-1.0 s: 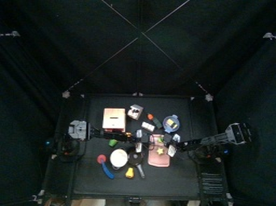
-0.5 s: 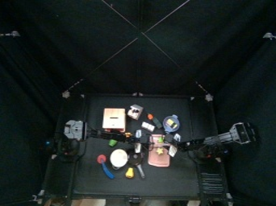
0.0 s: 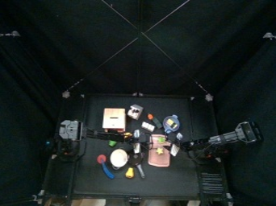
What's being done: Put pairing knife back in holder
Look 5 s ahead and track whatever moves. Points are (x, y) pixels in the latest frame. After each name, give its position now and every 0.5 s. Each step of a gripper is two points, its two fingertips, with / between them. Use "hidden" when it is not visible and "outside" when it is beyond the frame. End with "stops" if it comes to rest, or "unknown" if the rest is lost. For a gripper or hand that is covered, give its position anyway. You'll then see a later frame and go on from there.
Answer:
paring knife with black handle: (154, 145) (150, 144) (144, 142) (140, 136) (135, 125) (130, 115) (133, 112) (135, 111) stops
robot's left gripper: (150, 143)/(150, 147) (144, 143)/(145, 147) (138, 141)/(139, 145) (134, 136)/(135, 139) (126, 124)/(129, 127) (125, 120)/(128, 123) (128, 119)/(131, 122) (128, 118)/(131, 121) (130, 118)/(133, 122) (130, 115)/(135, 121) (130, 113)/(135, 119)
robot's right gripper: (162, 149)/(165, 141) (163, 144)/(167, 136) (164, 142)/(169, 135) (164, 143)/(169, 136) stops

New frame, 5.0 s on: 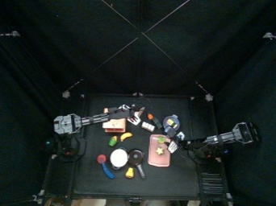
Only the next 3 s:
robot's left gripper: (130, 113)/(135, 119) (126, 115)/(132, 121) (127, 118)/(131, 123) (127, 123)/(131, 128) (128, 120)/(132, 125) (130, 117)/(134, 121) (132, 115)/(136, 119)

